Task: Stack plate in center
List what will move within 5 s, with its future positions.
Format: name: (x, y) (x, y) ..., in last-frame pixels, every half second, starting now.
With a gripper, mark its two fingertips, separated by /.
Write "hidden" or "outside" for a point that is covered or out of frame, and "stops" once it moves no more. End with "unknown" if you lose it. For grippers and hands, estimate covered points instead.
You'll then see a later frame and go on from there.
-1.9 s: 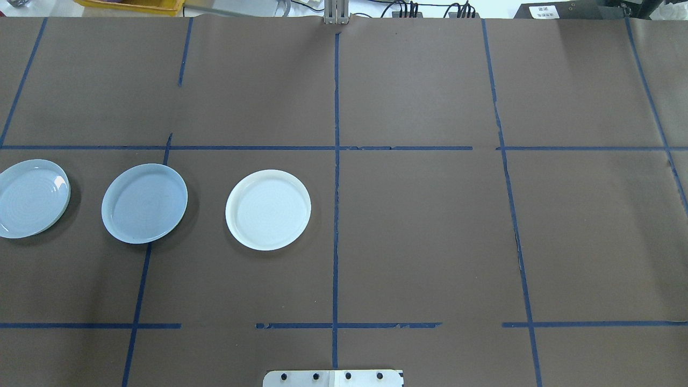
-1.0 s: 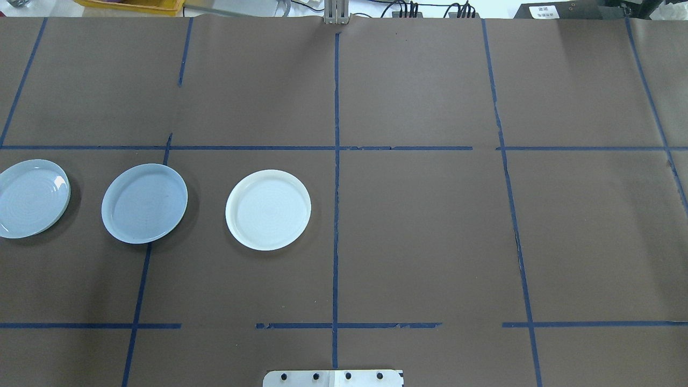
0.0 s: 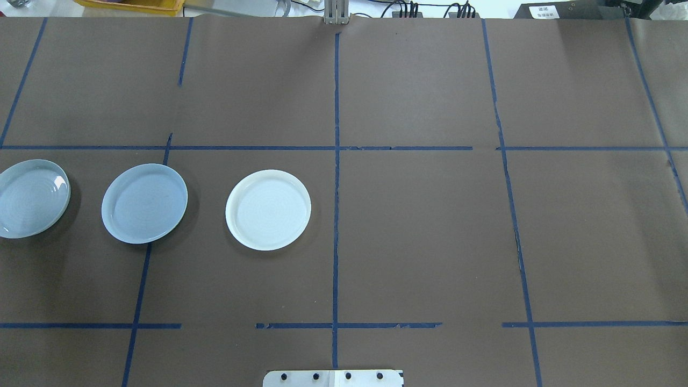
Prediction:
light blue plate: (30, 198) (30, 198) (30, 198) (30, 198) (35, 218) (39, 191) (66, 173) (127, 179) (136, 189) (143, 201) (143, 203)
black gripper: outside outside outside outside outside outside (29, 178)/(26, 182) (90, 187)/(87, 190) (100, 197)/(96, 199) (100, 200)/(97, 204) (127, 179)/(101, 194)

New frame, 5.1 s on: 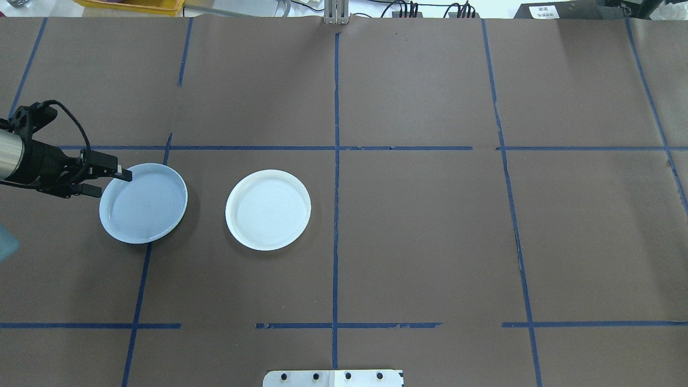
white plate: (268, 210) (268, 210) (268, 210) (270, 210) (271, 210) (271, 210) (261, 208) (225, 194) (163, 205) (130, 205) (124, 198)
black gripper: (131, 175)/(102, 192) (196, 175)/(166, 194) (236, 192)/(209, 208) (239, 204)/(230, 210) (236, 207)/(232, 212) (235, 210)/(232, 213) (225, 218)/(221, 220) (187, 202)/(183, 204) (125, 206)/(122, 208) (92, 204)/(89, 207) (86, 200)/(83, 202)

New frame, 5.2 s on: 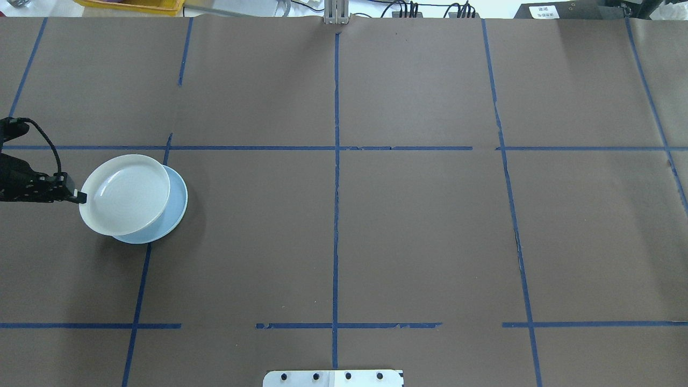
white plate: (125, 195) (128, 192) (137, 197) (143, 202) stops
black gripper: (87, 198)/(84, 200) (91, 195)/(88, 197) (92, 191)/(73, 198) (80, 185)/(49, 196) (53, 178)/(21, 188) outside outside outside outside outside outside

